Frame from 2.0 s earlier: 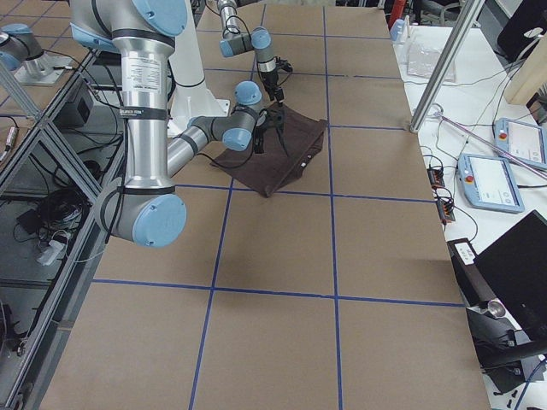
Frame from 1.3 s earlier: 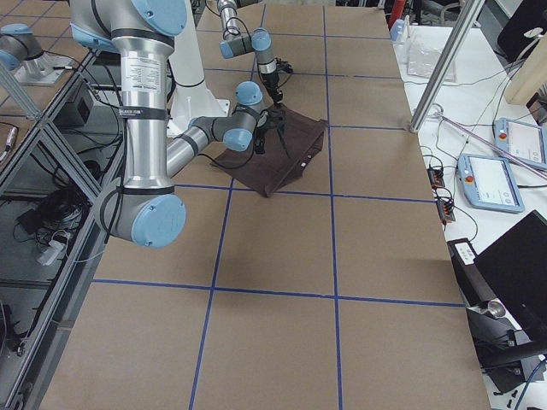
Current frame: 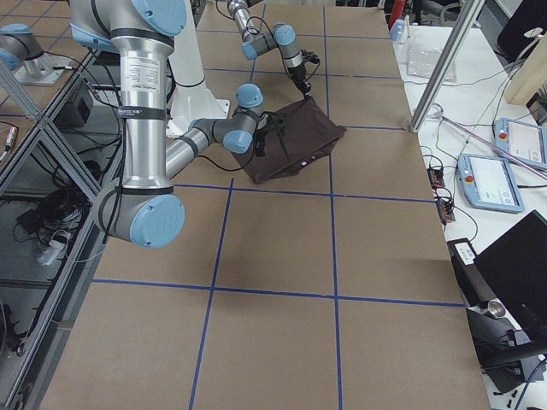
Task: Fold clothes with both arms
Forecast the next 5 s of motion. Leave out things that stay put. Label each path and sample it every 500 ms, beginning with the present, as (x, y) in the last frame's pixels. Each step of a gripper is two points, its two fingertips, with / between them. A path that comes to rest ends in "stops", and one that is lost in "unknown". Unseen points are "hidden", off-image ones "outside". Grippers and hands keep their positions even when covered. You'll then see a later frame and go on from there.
dark brown shirt: (291, 141) (306, 134) (313, 132) stops
robot's left gripper: (313, 98)/(313, 98) (343, 101)/(343, 101) (353, 107)/(354, 107) (354, 102)/(358, 106) (335, 80)/(339, 87) (325, 72)/(328, 79) stops
robot's right gripper: (264, 135)/(262, 155) (265, 136)/(263, 156) (265, 136)/(263, 156) (266, 138)/(264, 157) (275, 132)/(273, 148) (266, 133)/(264, 147) (263, 139)/(262, 152) (262, 144)/(261, 156) (261, 146)/(260, 158) (261, 149)/(260, 160) (265, 152)/(263, 163)

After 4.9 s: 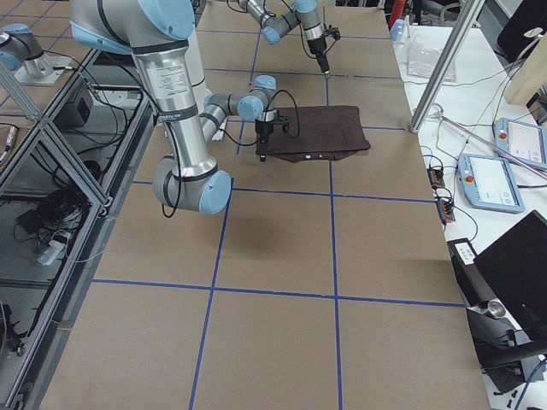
robot's left gripper: (324, 73)/(327, 79) (323, 74)/(327, 79) (323, 74)/(327, 79) (323, 74)/(327, 80) (323, 75)/(327, 80) (323, 75)/(327, 80) (323, 74)/(327, 79) (323, 74)/(326, 79) (319, 75)/(322, 80) (299, 89)/(304, 93) (271, 100)/(279, 106)
robot's right gripper: (264, 151)/(263, 162) (265, 158)/(264, 169) (271, 155)/(270, 167) (283, 138)/(283, 150) (277, 141)/(278, 153) (275, 145)/(275, 156) (277, 151)/(276, 163) (275, 160)/(274, 172) (286, 143)/(285, 157) (290, 127)/(289, 142) (291, 123)/(290, 139)

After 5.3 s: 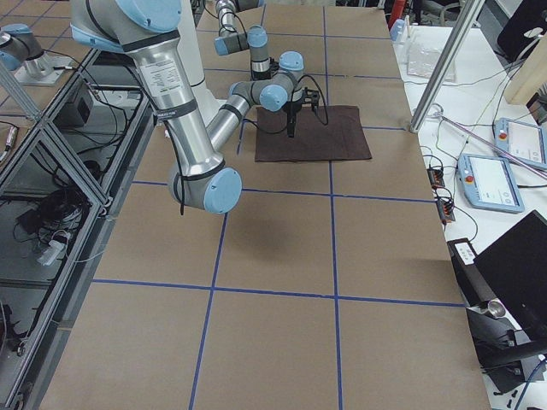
robot's left gripper: (261, 102)/(270, 109) (256, 104)/(265, 112) (255, 104)/(263, 112) (255, 108)/(260, 113) (257, 110)/(257, 111) (262, 107)/(262, 107) stops
robot's right gripper: (292, 121)/(291, 137) (293, 121)/(292, 137) (293, 120)/(292, 136) (293, 120)/(291, 136) (292, 120)/(291, 136) (290, 120)/(285, 136) (276, 125)/(268, 140) (271, 139)/(261, 152) (268, 148)/(258, 161) stops

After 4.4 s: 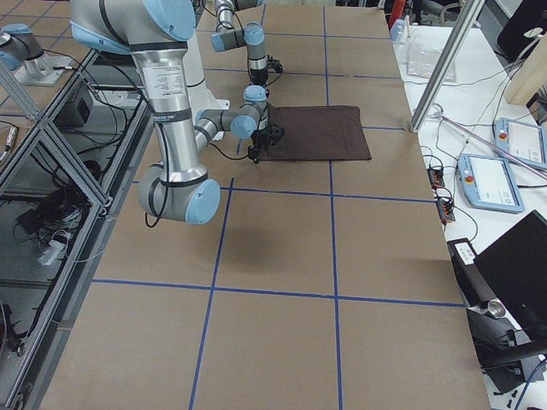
dark brown shirt: (312, 134) (312, 134) (312, 133) (312, 133) (313, 133) (312, 132) (309, 130) (309, 129) (309, 128) (316, 129) (324, 131)
robot's left gripper: (263, 105)/(263, 105) (263, 104)/(263, 105) (263, 104)/(263, 105) (263, 104)/(263, 105) (263, 104)/(263, 105) (263, 104)/(263, 104) (259, 94)/(259, 95) (250, 86)/(250, 86) (267, 84)/(267, 85) (312, 90)/(313, 90) (339, 89)/(341, 90)
robot's right gripper: (266, 151)/(256, 163) (265, 149)/(256, 161) (264, 151)/(257, 160) (263, 152)/(258, 158) (263, 149)/(262, 150) (265, 145)/(265, 145) (257, 136)/(256, 136) (250, 129)/(249, 130) (273, 129)/(273, 130) (315, 136)/(314, 136) (341, 140)/(339, 142)

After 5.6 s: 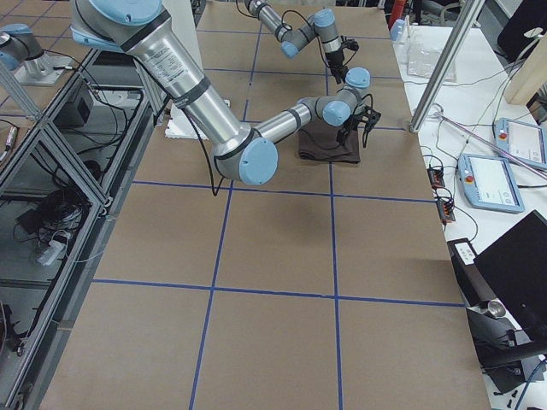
robot's left gripper: (339, 84)/(347, 89) (343, 66)/(348, 71) (346, 20)/(344, 28) outside outside outside stops
robot's right gripper: (353, 131)/(342, 145) (359, 137)/(350, 152) (371, 185)/(368, 205) (338, 253)/(340, 282) (318, 266)/(318, 297) (308, 249)/(304, 280) (301, 239)/(293, 269) (297, 256)/(290, 285) (297, 266)/(292, 296) stops

